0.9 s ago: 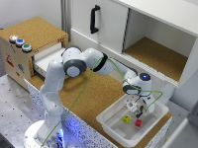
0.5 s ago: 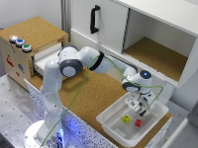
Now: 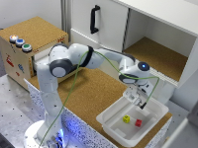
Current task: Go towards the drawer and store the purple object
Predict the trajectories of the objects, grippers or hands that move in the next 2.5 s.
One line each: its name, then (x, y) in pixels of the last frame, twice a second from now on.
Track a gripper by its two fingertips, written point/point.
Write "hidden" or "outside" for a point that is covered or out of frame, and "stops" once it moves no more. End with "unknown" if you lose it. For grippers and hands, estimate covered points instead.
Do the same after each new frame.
purple block: hidden hidden (99, 58) (76, 51) hidden hidden
gripper: (139, 95)/(136, 92) (125, 73)/(121, 71) (103, 56)/(98, 55) (80, 49)/(76, 49) (63, 48)/(60, 50) (56, 51)/(53, 53)

